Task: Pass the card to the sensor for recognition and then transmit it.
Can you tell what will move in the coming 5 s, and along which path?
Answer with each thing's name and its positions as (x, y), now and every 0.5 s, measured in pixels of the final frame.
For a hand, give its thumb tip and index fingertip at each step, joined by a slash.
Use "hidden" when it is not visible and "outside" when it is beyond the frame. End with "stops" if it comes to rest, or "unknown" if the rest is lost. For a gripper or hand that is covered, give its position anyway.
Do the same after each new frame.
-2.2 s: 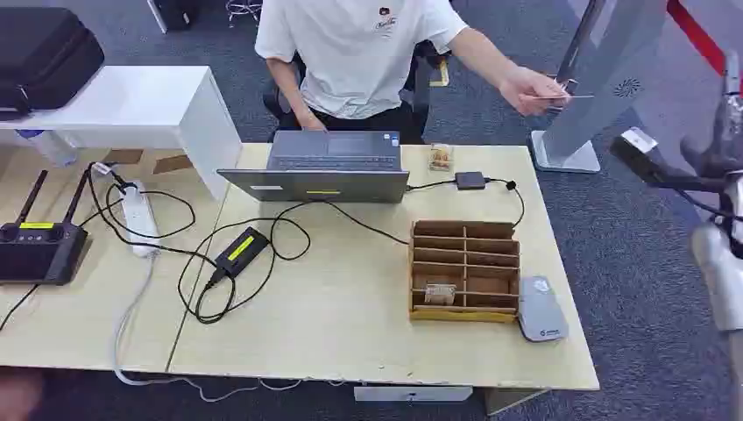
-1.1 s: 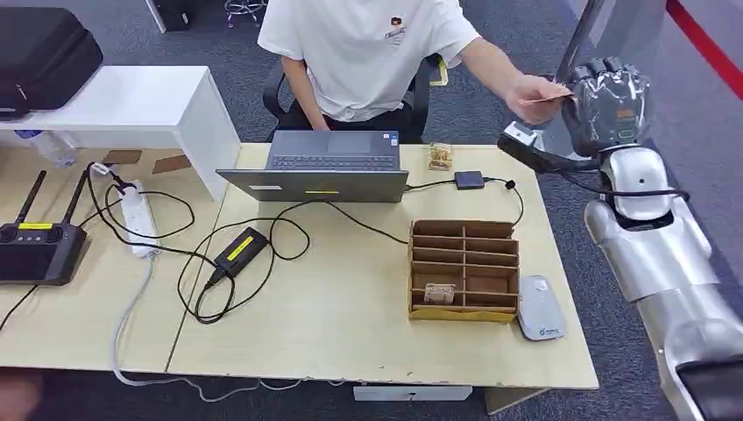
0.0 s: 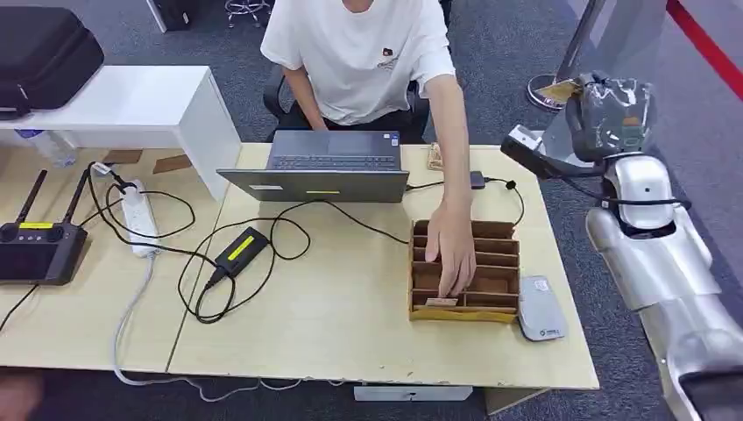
yellow picture card: (562, 88) (565, 182) (568, 277) (565, 304) (559, 299) (546, 306) (533, 316) (537, 319) (548, 321) (555, 324) (577, 260)
robot hand: (572, 93)/(583, 79) (576, 189)/(590, 178) (580, 285)/(598, 277) (577, 312)/(592, 304) (570, 307)/(579, 298) (556, 314)/(563, 304) (541, 324)/(548, 314) (547, 327)/(554, 317) (558, 330)/(565, 319) (564, 332)/(572, 323) (587, 268)/(599, 259)
human hand on the right: (430, 259)/(442, 295) (389, 193)/(398, 217) (349, 127)/(354, 139) (363, 126)/(367, 135) (359, 122)/(359, 131) (356, 120)/(355, 130) stops

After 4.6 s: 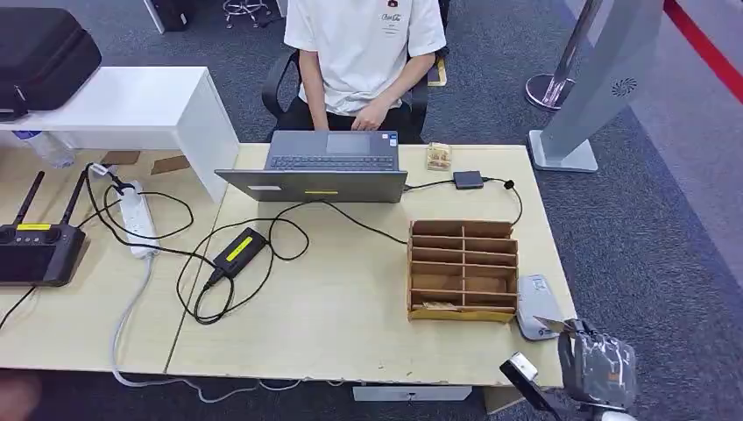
yellow picture card: (556, 324) (583, 244) (537, 181) (491, 117) (459, 90) (449, 117) (439, 144) (436, 154) stops
robot hand: (564, 333)/(572, 323) (593, 252)/(606, 243) (549, 195)/(556, 173) (504, 137)/(505, 103) (478, 135)/(481, 91) (480, 216)/(496, 164) (481, 297)/(512, 237) (468, 325)/(497, 263) (448, 327)/(469, 264) (442, 329)/(460, 266) (439, 332)/(455, 269)
human hand on the right: (354, 119)/(353, 129) (353, 117)/(352, 128) (392, 100)/(394, 106) (431, 83)/(437, 84) (449, 84)/(460, 84) (437, 112)/(454, 117) (425, 140)/(448, 151) (416, 141)/(436, 152) (408, 129)/(421, 138) (379, 121)/(388, 130) (355, 115)/(360, 124)

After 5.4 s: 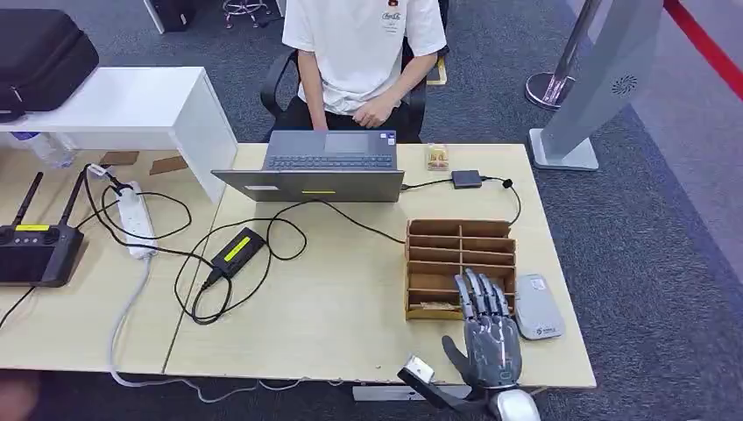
beige picture card: (437, 308) (437, 308) (437, 308) (437, 308) (437, 308) (437, 308) (441, 307) (449, 310) (452, 303) (455, 293) (459, 283)
brown cardboard organizer: (460, 270) (460, 270) (460, 270) (460, 270) (460, 270) (460, 270) (460, 276) (463, 284) stops
robot hand: (446, 338)/(457, 277) (458, 334)/(472, 272) (457, 329)/(470, 267) (450, 325)/(460, 264) (432, 328)/(440, 266) (435, 318)/(439, 286) (445, 310)/(446, 297) (456, 310)/(457, 297) (464, 301)/(467, 287) (468, 289)/(471, 274) (471, 277)/(474, 262)
human hand on the right: (354, 115)/(359, 124) (356, 120)/(360, 128) (356, 121)/(360, 129) (356, 121)/(360, 129) (356, 121)/(360, 129) (356, 121)/(360, 129) (356, 120)/(359, 128) (367, 97)/(367, 106) (425, 141)/(423, 149) (444, 162)/(447, 174) (452, 173)/(461, 190)

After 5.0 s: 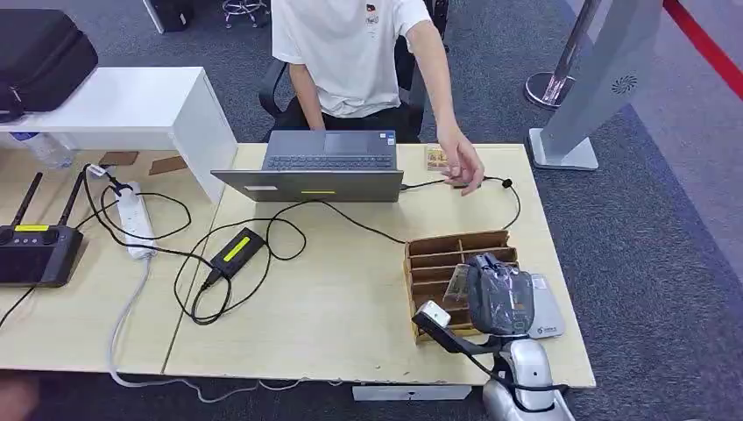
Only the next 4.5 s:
beige picture card: (459, 283) (471, 245) (491, 177) (500, 114) (469, 121) (460, 133) (451, 146) (442, 158) (439, 156) (433, 157)
robot hand: (471, 277)/(474, 262) (486, 238)/(485, 224) (506, 165)/(509, 149) (511, 110)/(513, 88) (492, 124)/(496, 58) outside outside outside outside outside
human hand on the right: (452, 173)/(461, 190) (454, 177)/(468, 192) (455, 150)/(489, 166) (497, 140)/(502, 116) (453, 123)/(483, 114) (446, 135)/(470, 132) (439, 147)/(457, 150) (432, 158)/(445, 167) (413, 142)/(434, 147) (334, 123)/(341, 130)

